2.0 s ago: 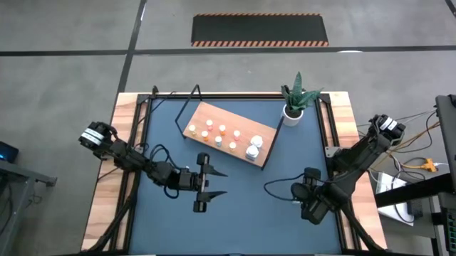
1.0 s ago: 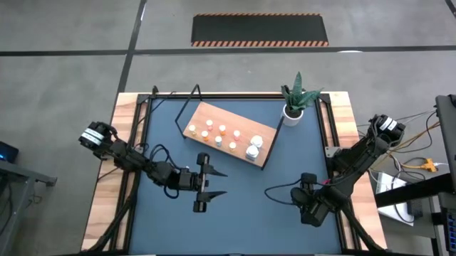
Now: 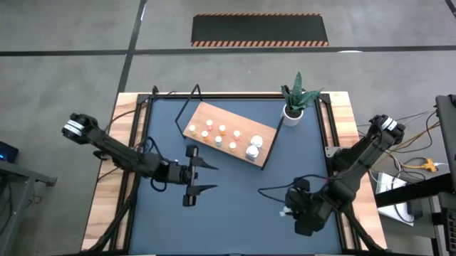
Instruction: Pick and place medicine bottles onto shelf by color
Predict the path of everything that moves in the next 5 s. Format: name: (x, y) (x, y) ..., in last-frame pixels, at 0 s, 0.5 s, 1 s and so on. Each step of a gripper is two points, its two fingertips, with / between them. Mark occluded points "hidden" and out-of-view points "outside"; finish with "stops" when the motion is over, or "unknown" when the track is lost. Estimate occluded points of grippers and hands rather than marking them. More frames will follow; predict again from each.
green medicine bottle with white cap: (286, 212) (250, 176) (235, 150) (220, 124) (211, 108) stops
robot's left gripper: (218, 171)/(217, 185) (204, 171)/(202, 185) (186, 159)/(186, 174) (180, 154)/(180, 169) stops
robot's right gripper: (286, 214)/(286, 208) (252, 176)/(252, 170) (224, 117)/(226, 113) (210, 105)/(211, 101) (209, 110)/(211, 106) (209, 110)/(211, 106) (209, 110)/(211, 106) (209, 110)/(211, 106) (209, 110)/(211, 106) (209, 111)/(211, 105) (209, 106)/(211, 100)

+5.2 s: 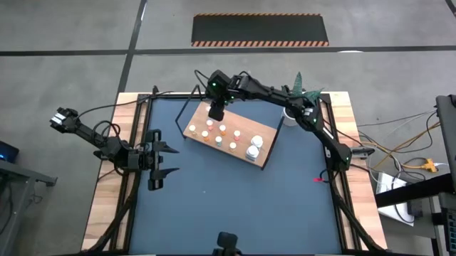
robot's right gripper: (212, 104)/(214, 99) (216, 108)/(216, 107) (212, 110)/(212, 110) (207, 109)/(207, 109) (206, 109)/(206, 109) (207, 108)/(207, 108) (207, 108)/(207, 108) (208, 108)/(208, 108) (200, 105)/(200, 105) (199, 112)/(199, 112) (200, 109)/(200, 109)

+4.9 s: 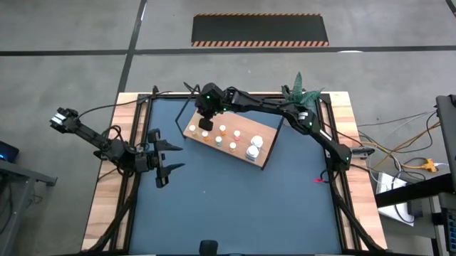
robot's left gripper: (183, 151)/(184, 164) (183, 150)/(184, 163) (182, 150)/(184, 163) (182, 150)/(184, 163) (182, 150)/(184, 163) (182, 150)/(184, 163) (182, 150)/(184, 163) (183, 151)/(185, 164) (187, 151)/(189, 164) (190, 185)/(186, 192) (186, 171)/(186, 171)
robot's right gripper: (198, 110)/(198, 110) (201, 107)/(201, 107) (203, 108)/(203, 108) (201, 110)/(201, 110) (200, 114)/(200, 114) (199, 111)/(199, 111) (206, 125)/(206, 125) (225, 142)/(225, 142) (231, 146)/(231, 146) (244, 166)/(244, 166) (273, 151)/(273, 151)

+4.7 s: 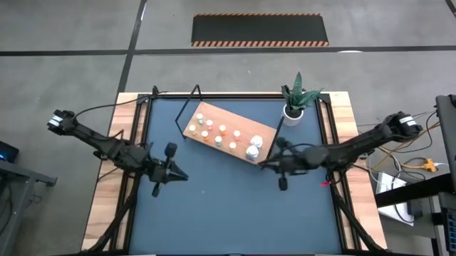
robot's left gripper: (189, 177)/(189, 178) (183, 161)/(183, 161) (170, 152)/(170, 153) (169, 157)/(169, 158) (169, 149)/(169, 150) stops
robot's right gripper: (257, 163)/(257, 163) (280, 146)/(280, 146) (291, 139)/(291, 139) (295, 138)/(295, 138) (292, 141)/(292, 141) (291, 131)/(291, 131) (291, 133)/(291, 133) (288, 142)/(288, 142) (284, 146)/(284, 146) (286, 141)/(286, 141) (290, 135)/(290, 135)

